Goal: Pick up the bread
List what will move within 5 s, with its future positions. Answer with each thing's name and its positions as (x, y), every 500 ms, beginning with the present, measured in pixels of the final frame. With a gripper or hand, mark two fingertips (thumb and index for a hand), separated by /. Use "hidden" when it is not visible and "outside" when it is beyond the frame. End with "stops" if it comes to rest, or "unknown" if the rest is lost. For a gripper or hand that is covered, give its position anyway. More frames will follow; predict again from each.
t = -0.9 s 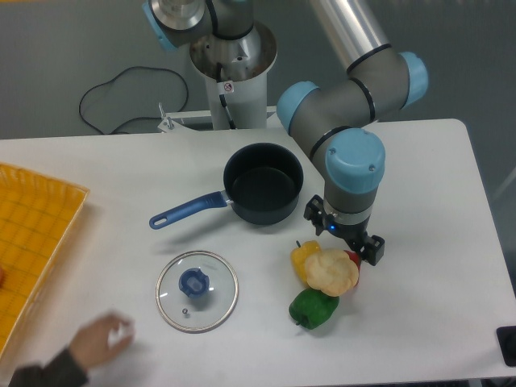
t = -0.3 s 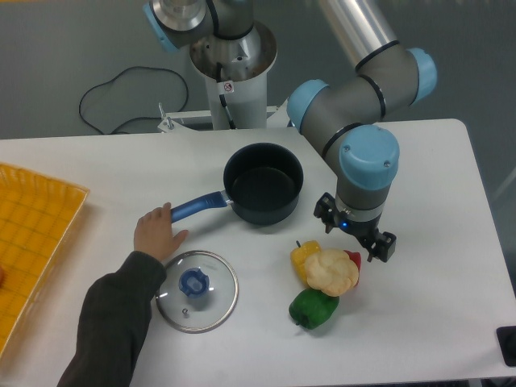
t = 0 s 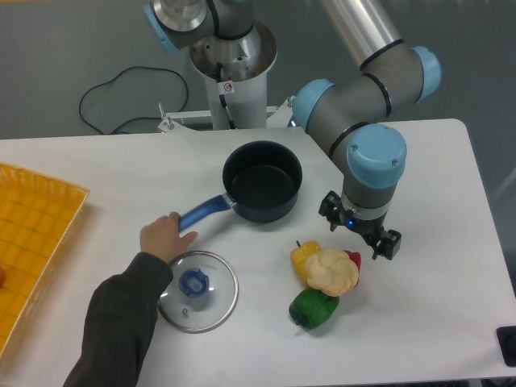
round beige bread: (331, 272) (331, 272) (331, 272) (330, 271) (326, 269) (321, 267) (323, 269) (327, 271) (327, 271) (327, 271) (322, 268)
dark saucepan with blue handle: (252, 186) (242, 197) (228, 190) (218, 177) (221, 184) (224, 192) (227, 197) (226, 198) (225, 200) (227, 205) (227, 205)
yellow bell pepper: (308, 262) (308, 262) (308, 262) (307, 262) (305, 263) (302, 263) (301, 264) (301, 264) (301, 264) (301, 264) (297, 260)
human hand: (197, 234)/(176, 213) (203, 249)/(192, 252) (197, 257)/(187, 259) (186, 261)/(172, 249) (186, 266)/(174, 254) (186, 271)/(175, 259) (188, 274)/(177, 262) (187, 275)/(176, 263) (185, 276)/(174, 264) stops
gripper: (375, 254)/(337, 228) (360, 267)/(322, 241) (355, 263)/(319, 238) (354, 264)/(320, 240) (345, 257)/(329, 246) (337, 250)/(337, 250) (348, 256)/(328, 244) (370, 265)/(335, 244) (386, 287)/(348, 266) (378, 285)/(342, 265) (366, 279)/(337, 262)

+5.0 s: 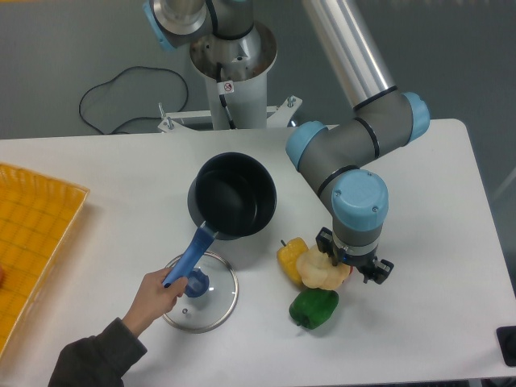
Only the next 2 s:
round beige bread: (322, 268) (321, 262) (321, 257) (328, 242) (339, 218)
gripper: (366, 279)/(337, 262) (343, 258)/(342, 257) (340, 255)/(340, 255) (340, 241)/(340, 241) (354, 218)/(354, 218)

